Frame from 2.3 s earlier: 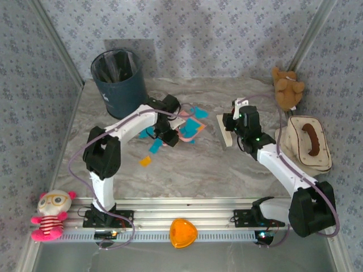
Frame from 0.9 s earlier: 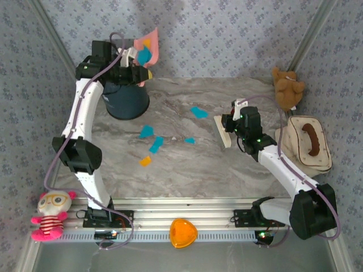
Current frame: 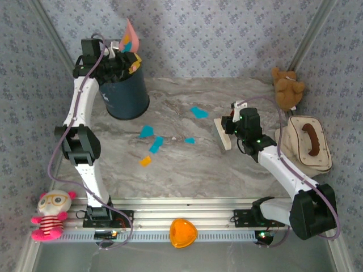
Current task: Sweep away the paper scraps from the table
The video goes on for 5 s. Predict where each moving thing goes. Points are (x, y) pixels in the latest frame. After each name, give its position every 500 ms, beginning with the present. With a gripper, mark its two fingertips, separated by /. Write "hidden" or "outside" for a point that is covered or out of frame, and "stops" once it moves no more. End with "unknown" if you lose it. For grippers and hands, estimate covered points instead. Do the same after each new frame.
pink dustpan: (130, 43) (128, 47) (125, 45) (123, 42) (124, 40) (121, 39) (119, 52) (113, 80) (109, 84) stops
beige hand brush: (222, 134) (222, 135) (222, 135) (222, 136) (221, 137) (219, 137) (204, 133) (171, 136) (147, 139) (150, 139) (163, 136)
orange paper scrap: (145, 161) (145, 161) (145, 161) (145, 161) (145, 161) (145, 161) (145, 161) (145, 161) (145, 161) (146, 160) (156, 156)
orange paper scrap: (126, 40) (123, 52) hidden hidden hidden hidden hidden hidden hidden hidden hidden
blue paper scrap: (146, 132) (146, 132) (146, 132) (146, 132) (146, 132) (146, 132) (146, 132) (146, 132) (146, 132) hidden (166, 127)
robot's left gripper: (139, 64)/(140, 60) (139, 64)/(139, 60) (138, 59)/(137, 55) (136, 54)/(133, 50) (139, 52)/(136, 47) (137, 56)/(136, 51) (130, 77)/(133, 74) (121, 107)/(126, 106) (117, 112)/(121, 111) stops
robot's right gripper: (224, 117)/(229, 117) (224, 118)/(229, 117) (224, 118)/(228, 118) (223, 119)/(228, 119) (223, 120)/(228, 119) (221, 120)/(225, 119) (207, 114)/(211, 114) (176, 117)/(179, 116) (152, 119)/(155, 119) (152, 122)/(155, 122) (170, 118)/(173, 119)

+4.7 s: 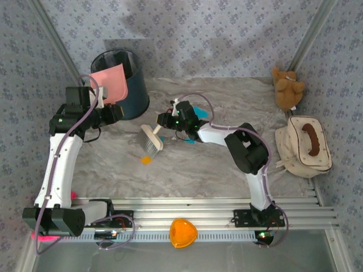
pink dustpan: (109, 86) (110, 87) (111, 88) (112, 88) (114, 90) (116, 92) (121, 95) (134, 105) (158, 124) (170, 144) (173, 154)
beige hand brush: (151, 138) (171, 134) (194, 129) (202, 123) (203, 106) (204, 102) (209, 111) (214, 115) (214, 112) (227, 114) (230, 120)
orange paper scrap: (146, 159) (162, 154) (183, 147) (192, 145) stops
blue paper scrap: hidden (166, 127) (191, 121) hidden (201, 120) (201, 120) (203, 126) (204, 132) (204, 130) stops
blue paper scrap: (157, 143) hidden hidden hidden (202, 131) (202, 131) (202, 134) (203, 138) stops
small blue paper scrap: (189, 141) (189, 141) (196, 142) (205, 140) (205, 140) (205, 140) (206, 141) stops
blue paper scrap: (199, 112) hidden (199, 112) (204, 110) (206, 109) (207, 110) (208, 119) (210, 127) (210, 127) (211, 119) (211, 118)
robot's left gripper: (116, 114)/(121, 112) (117, 114)/(121, 113) (117, 115)/(122, 114) (118, 116)/(122, 114) (119, 116)/(123, 115) (122, 120)/(126, 118) (124, 121)/(128, 120) (130, 125)/(135, 125) (144, 143)/(149, 144) (151, 158)/(155, 162) (150, 166)/(154, 170)
robot's right gripper: (158, 119)/(160, 119) (178, 115)/(181, 116) (199, 111)/(203, 112) (209, 107)/(213, 108) (214, 91)/(217, 93) (217, 87)/(219, 90) (225, 100)/(227, 103) (227, 104)/(230, 107) (223, 95)/(226, 97) (229, 97)/(234, 97) (225, 104)/(230, 103)

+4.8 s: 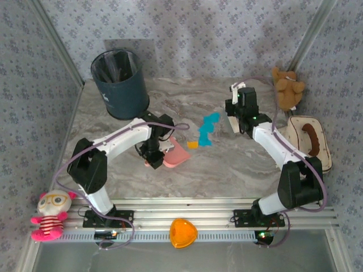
pink dustpan: (172, 153) (174, 155) (177, 157) (181, 155) (183, 152) (184, 151) (184, 151) (184, 151) (184, 150) stops
beige hand brush: (233, 118) (226, 124) (220, 130) (212, 136) (206, 140) (208, 140) (206, 136) (200, 139) (212, 132) (230, 122) (233, 112)
orange paper scrap: (192, 144) (192, 144) (192, 144) (192, 145) (187, 149) (183, 152) stops
blue paper scrap: (206, 129) (205, 129) (205, 129) (198, 135) (191, 139) (189, 142) (188, 142) (187, 142) stops
blue paper scrap: (203, 138) (203, 138) (203, 138) (201, 141) (195, 145) (191, 148) (191, 149) (189, 150) (189, 149) stops
small blue paper scrap: (207, 143) (207, 143) (207, 143) (206, 145) (199, 149) (196, 152) (196, 152) (195, 152) (195, 151) stops
robot's left gripper: (151, 164)/(154, 167) (151, 169)/(154, 173) (156, 166)/(159, 169) (159, 164)/(162, 167) (162, 161)/(165, 164) (162, 160)/(165, 163) (163, 160)/(166, 163) (163, 161)/(166, 164) (163, 160)/(166, 163) stops
robot's right gripper: (229, 101)/(234, 100) (222, 111)/(226, 110) (213, 115)/(217, 114) (204, 122)/(208, 120) (200, 125)/(204, 123) (201, 127)/(205, 125) (205, 120)/(209, 119) (195, 123)/(199, 121) (201, 119)/(205, 117) (230, 106)/(235, 106) (231, 96)/(236, 95)

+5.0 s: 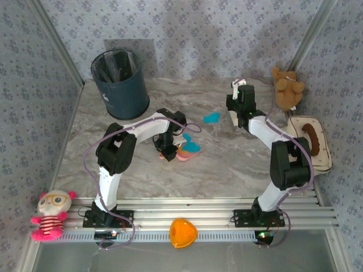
pink dustpan: (184, 147) (184, 147) (185, 145) (185, 144) (185, 144) (185, 143) (185, 143) (186, 142) (186, 134) (185, 118) (179, 97)
beige hand brush: (233, 112) (220, 112) (209, 121) (208, 124) (208, 128) (206, 131) (202, 134) (209, 131) (221, 128) stops
orange paper scrap: (182, 150) (182, 150) (183, 148) (184, 150) (184, 151) (184, 151) (184, 151) (185, 149) (184, 141) (182, 126) (177, 105)
blue paper scrap: (187, 139) (187, 139) (188, 138) (187, 142) (187, 145) (187, 144) (187, 144) (187, 143) (188, 135) (185, 119) (179, 97)
blue paper scrap: (189, 147) (189, 146) (190, 144) (190, 146) (190, 147) (190, 146) (189, 146) (189, 145) (190, 137) (188, 120) (182, 98)
small blue paper scrap: (195, 148) (195, 148) (196, 146) (195, 147) (195, 147) (195, 146) (195, 146) (195, 145) (196, 136) (195, 119) (188, 95)
blue paper scrap: (212, 118) (209, 121) (201, 129) (196, 135) (192, 140) (192, 140) (190, 141) (190, 140) (191, 132) (188, 114) (181, 91)
robot's left gripper: (165, 157)/(168, 160) (164, 157)/(168, 160) (166, 156)/(169, 159) (166, 156)/(169, 159) (166, 155)/(170, 158) (167, 155)/(170, 158) (167, 155)/(170, 158) (167, 154)/(171, 157) (169, 146)/(172, 149) (169, 134)/(172, 136) (165, 117)/(169, 119)
robot's right gripper: (231, 96)/(235, 95) (216, 97)/(220, 96) (203, 108)/(207, 106) (196, 117)/(199, 115) (207, 111)/(212, 109) (200, 116)/(204, 115) (195, 119)/(199, 117) (208, 114)/(212, 113) (224, 112)/(228, 112) stops

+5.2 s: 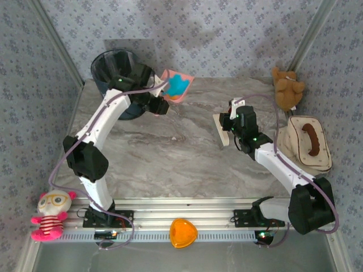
pink dustpan: (175, 88) (150, 60) (134, 50) (126, 51) (123, 50) (123, 49) (120, 46) (117, 46) (117, 46) (116, 47) (120, 47)
orange paper scrap: (174, 95) (152, 69) hidden hidden hidden hidden hidden hidden hidden hidden hidden
blue paper scrap: (175, 87) (150, 60) (133, 52) (122, 55) (119, 55) (119, 56) hidden hidden hidden hidden hidden
blue paper scrap: (178, 89) (153, 61) (135, 52) (124, 55) (121, 55) (120, 56) hidden hidden hidden hidden hidden
small blue paper scrap: (184, 84) (160, 53) (139, 42) (127, 49) (122, 49) (120, 54) hidden hidden hidden hidden hidden
blue paper scrap: (176, 82) (150, 54) (131, 48) (121, 52) (118, 53) (118, 54) (117, 53) (115, 52) hidden hidden hidden
robot's left gripper: (163, 110)/(167, 111) (150, 86)/(154, 86) (141, 75)/(144, 73) (135, 75)/(137, 71) (135, 70)/(136, 66) (136, 67)/(136, 62) (135, 62)/(133, 57) (132, 58)/(130, 53) (130, 54)/(127, 50) (132, 57)/(129, 53) (136, 59)/(134, 55)

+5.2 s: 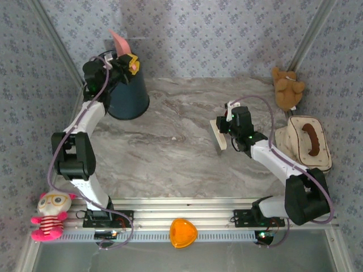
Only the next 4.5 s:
pink dustpan: (123, 48) (134, 49) (153, 67) (172, 91) (182, 110) (185, 120) (186, 123) stops
robot's left gripper: (138, 62)/(136, 57) (146, 71)/(147, 67) (155, 94)/(159, 93) (163, 112)/(167, 113) (168, 127)/(172, 129) (170, 133)/(173, 135) (171, 135)/(175, 137) (171, 137)/(175, 139) (169, 136)/(175, 139) (167, 136)/(173, 140)

